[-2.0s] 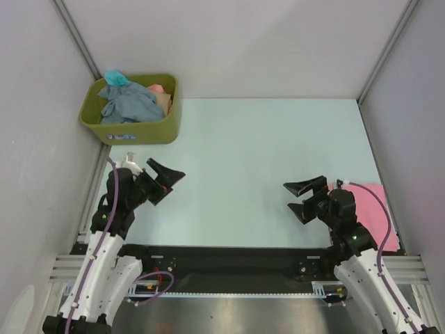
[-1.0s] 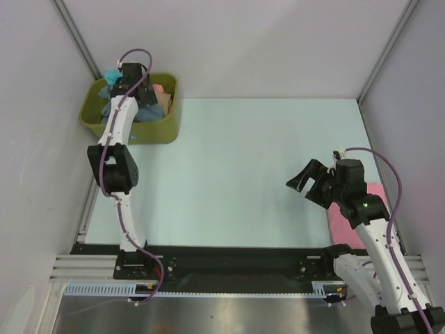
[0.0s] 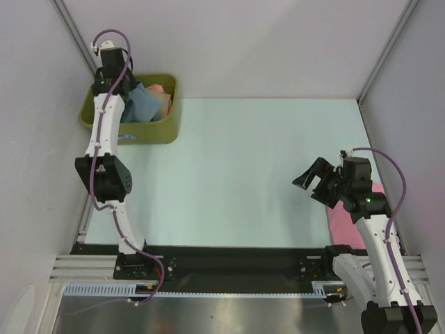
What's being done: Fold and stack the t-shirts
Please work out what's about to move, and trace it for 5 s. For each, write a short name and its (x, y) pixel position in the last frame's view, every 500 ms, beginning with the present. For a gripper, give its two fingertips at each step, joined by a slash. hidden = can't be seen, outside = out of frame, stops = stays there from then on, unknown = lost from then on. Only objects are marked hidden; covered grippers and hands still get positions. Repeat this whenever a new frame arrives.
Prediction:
grey-blue t-shirt: (134, 102) (150, 85) (164, 72) (187, 121) (213, 195) (213, 195) (214, 194) (217, 191) (242, 190) (256, 208) (253, 199)
robot's left gripper: (132, 83)/(132, 83) (165, 74)/(165, 74) outside (176, 23)/(176, 23) (210, 148)/(231, 146) (215, 215)/(231, 223) (223, 236)/(224, 236) (227, 224)/(227, 224) (224, 202)/(224, 202) (167, 151)/(167, 151) (165, 136)/(165, 136)
robot's right gripper: (294, 182)/(311, 195) (292, 186)/(309, 198) (290, 187)/(306, 200) (288, 190)/(303, 204) (275, 192)/(292, 203) (255, 186)/(273, 192) (252, 184)/(265, 186) (267, 178)/(267, 178) (299, 167)/(299, 167) (322, 147)/(322, 147) (289, 99)/(290, 100)

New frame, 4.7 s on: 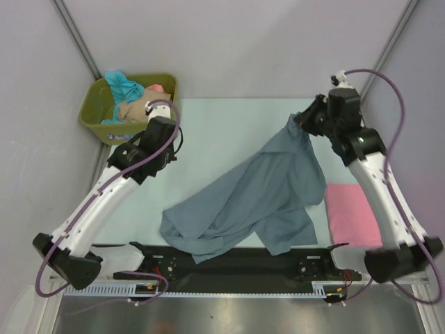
grey-blue t-shirt: (254, 198) (252, 199) (251, 199) (256, 189) (262, 180) stops
robot's left gripper: (163, 149)/(163, 149) (185, 151)/(200, 155) (214, 202)/(229, 210) (234, 169)/(234, 169) (230, 161)/(236, 164) (247, 183)/(251, 185) (249, 186)/(256, 189) (251, 187)/(254, 188) (237, 185)/(237, 185) (220, 184)/(220, 184) (210, 180)/(210, 180)
robot's right gripper: (297, 118)/(297, 118) (284, 92)/(297, 100) (280, 188)/(297, 192) (289, 211)/(306, 217) (286, 204)/(302, 211) (287, 202)/(303, 210) (288, 204)/(304, 212) (287, 208)/(303, 216) (293, 231)/(301, 235) (299, 236)/(305, 240) (299, 236)/(304, 239)

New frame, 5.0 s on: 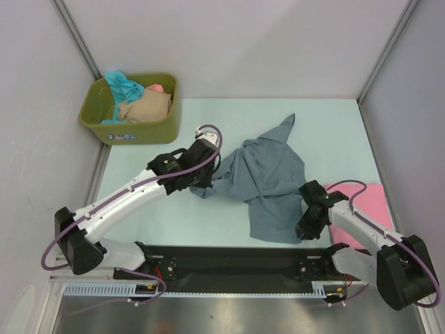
grey-blue t-shirt: (263, 179) (259, 173) (256, 151) (241, 137) (252, 149) (252, 138) (245, 119) (236, 101) (240, 101) (239, 89) (235, 73)
robot's left gripper: (207, 179)/(207, 179) (194, 167)/(194, 167) (161, 133)/(161, 133) (102, 110)/(102, 110) (92, 114)/(92, 114) (92, 106)/(92, 106) (94, 55)/(94, 55) (93, 64)/(93, 64) (83, 30)/(83, 30) (104, 3)/(104, 3) (89, 25)/(89, 25)
robot's right gripper: (300, 237)/(302, 238) (300, 192)/(300, 192) (345, 113)/(345, 113) (379, 61)/(379, 61) (407, 39)/(407, 39) (387, 29)/(387, 29) outside outside outside outside outside

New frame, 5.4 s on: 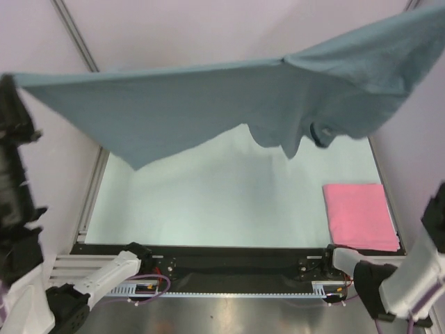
grey-blue t-shirt: (245, 93) (259, 194) (250, 194) (244, 193) (244, 188) (245, 188) (244, 197) stops
robot's left gripper: (9, 70)/(9, 70) (54, 79)/(54, 79) (147, 128)/(147, 128) (158, 127)/(158, 127) (154, 130)/(154, 130) (158, 135)/(158, 135) (157, 147)/(157, 147) (159, 164)/(159, 164) (159, 167)/(159, 167) (160, 154)/(160, 154) (160, 130)/(160, 130)
robot's right gripper: outside outside (337, 83)/(337, 83) (309, 88)/(309, 88) (309, 80)/(309, 80) (313, 104)/(313, 104) (319, 136)/(319, 136) (321, 151)/(321, 151) (318, 170)/(318, 170) (318, 158)/(318, 158) (319, 121)/(319, 121)

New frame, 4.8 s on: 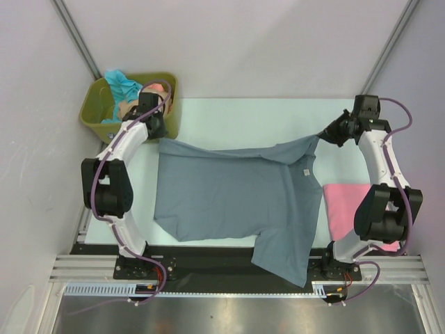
robot's left gripper: (161, 136)/(161, 136) (160, 134)/(160, 134) (159, 157)/(159, 157) (156, 166)/(163, 165) (147, 163)/(163, 157) (150, 156)/(163, 152) (154, 153)/(163, 151) (155, 157)/(164, 154) (154, 150)/(158, 149) (151, 155)/(157, 154) (153, 152)/(163, 152)
robot's right gripper: (319, 136)/(319, 136) (318, 121)/(318, 121) (320, 148)/(320, 148) (318, 163)/(320, 165) (311, 145)/(324, 155) (306, 138)/(316, 143) (303, 142)/(311, 145) (302, 143)/(308, 146) (302, 142)/(309, 145) (304, 142)/(310, 145) (302, 146)/(308, 150)

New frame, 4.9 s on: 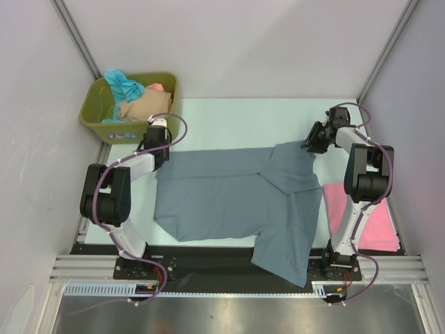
robot's left gripper: (152, 154)/(162, 153) (157, 154)/(167, 155) (157, 158)/(166, 159) (157, 158)/(166, 159) (157, 158)/(166, 159) (158, 158)/(166, 159) (157, 158)/(166, 159) (157, 161)/(167, 161) (202, 168)/(213, 169) (189, 179)/(205, 177) (176, 178)/(196, 173)
robot's right gripper: (302, 147)/(308, 150) (302, 146)/(307, 150) (304, 148)/(310, 152) (305, 141)/(311, 145) (307, 140)/(307, 141) (315, 143)/(315, 143) (319, 145)/(319, 145) (321, 137)/(330, 142) (294, 168)/(306, 174) (293, 178)/(311, 186) (285, 163)/(304, 173)

